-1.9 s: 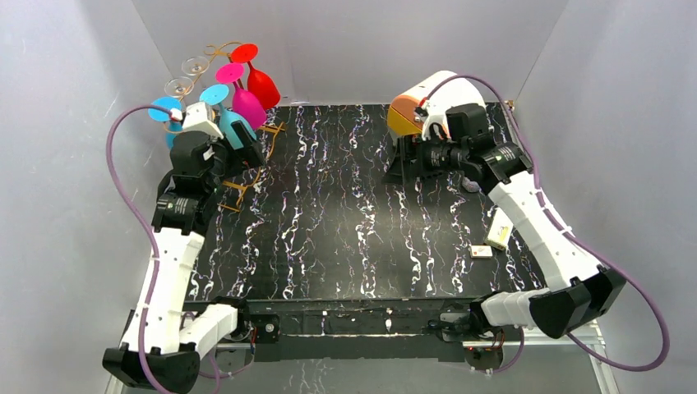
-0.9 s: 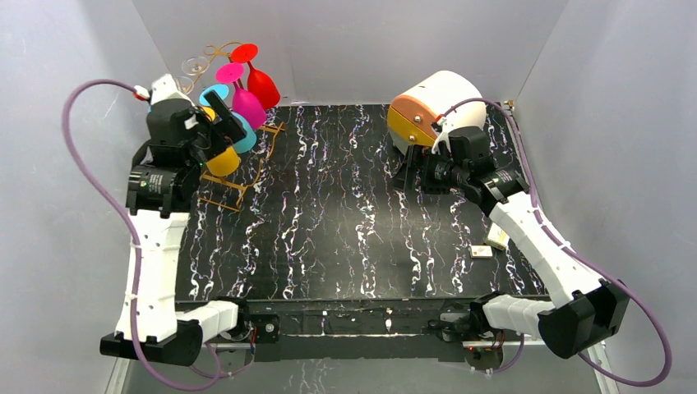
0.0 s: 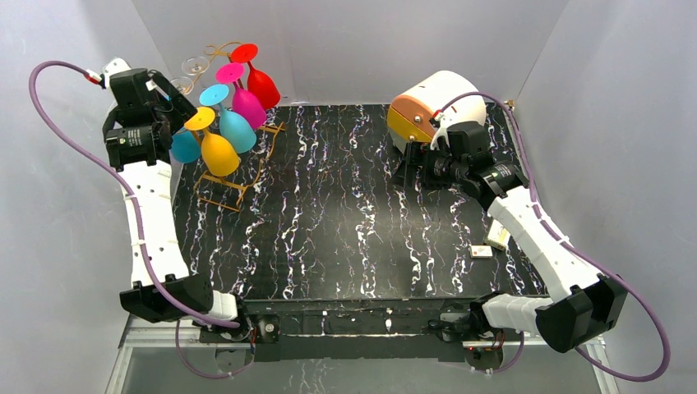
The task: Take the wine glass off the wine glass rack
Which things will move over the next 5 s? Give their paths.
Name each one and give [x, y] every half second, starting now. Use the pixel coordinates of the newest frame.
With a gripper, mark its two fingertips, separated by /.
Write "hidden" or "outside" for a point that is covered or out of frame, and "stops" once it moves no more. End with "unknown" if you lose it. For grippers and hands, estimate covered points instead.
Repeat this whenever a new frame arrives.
yellow wine glass: [216, 147] [216, 147] [216, 147] [217, 147] [218, 147] [220, 146] [221, 145] [222, 145] [223, 145] [224, 146] [233, 149]
robot's left gripper: [161, 127]/[184, 107] [178, 125]/[194, 110] [183, 122]/[193, 109] [185, 122]/[192, 111] [188, 121]/[190, 114] [192, 120]/[193, 116] [194, 120]/[194, 118] [196, 119]/[196, 118] [196, 119]/[196, 118] [198, 120]/[198, 119] [217, 124]/[217, 123]

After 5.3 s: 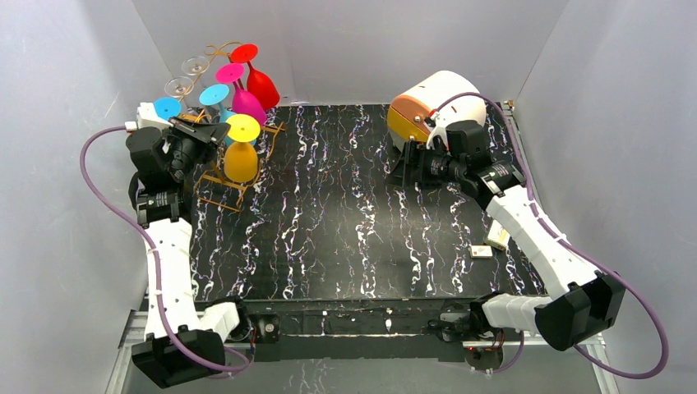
yellow wine glass: [241, 151] [284, 176] [327, 200] [344, 213] [341, 216] [340, 212] [339, 207] [339, 203] [342, 201] [350, 202] [347, 200]
robot's left gripper: [226, 124]/[227, 124] [306, 158]/[306, 158] [342, 190]/[342, 190] [338, 199]/[339, 199] [334, 200]/[334, 199] [330, 209]/[336, 208] [337, 212]/[339, 212] [338, 212]/[339, 212] [343, 211]/[343, 212] [347, 217]/[348, 218] [348, 221]/[348, 221]
robot's right gripper: [385, 180]/[406, 180] [378, 182]/[395, 184] [371, 186]/[376, 189] [359, 208]/[361, 211] [351, 216]/[351, 216] [349, 212]/[349, 212] [349, 215]/[349, 215] [352, 212]/[356, 215] [349, 212]/[350, 212] [354, 213]/[354, 213] [353, 212]/[356, 208]

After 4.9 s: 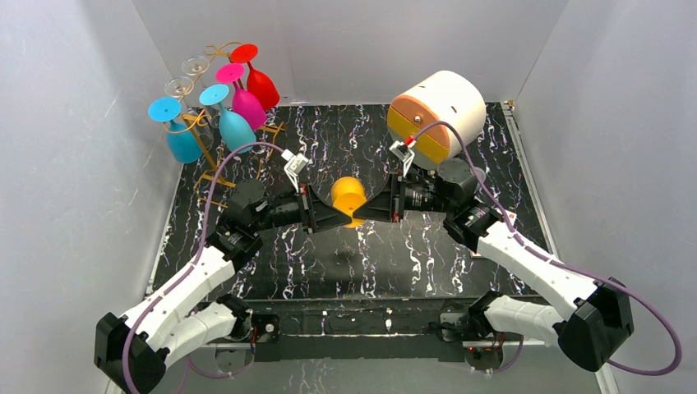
yellow wine glass: [348, 199] [338, 203] [340, 197] [347, 198] [353, 203] [360, 207] [361, 211] [361, 212] [362, 212] [372, 205] [387, 190]
robot's left gripper: [352, 218]/[352, 218] [343, 231]/[343, 232] [342, 233]/[342, 234] [340, 246]/[340, 248] [340, 251]/[340, 252] [342, 249]/[342, 250] [340, 252]/[339, 253] [340, 252]/[339, 254] [336, 244]/[332, 272] [324, 223]/[332, 257] [294, 209]/[322, 215]
robot's right gripper: [353, 213]/[353, 212] [365, 189]/[378, 186] [377, 178]/[393, 182] [373, 163]/[382, 165] [365, 163]/[369, 166] [357, 181]/[359, 184] [359, 186]/[359, 186] [360, 186]/[360, 186] [359, 190]/[359, 190] [368, 184]/[368, 184] [388, 168]/[388, 168]

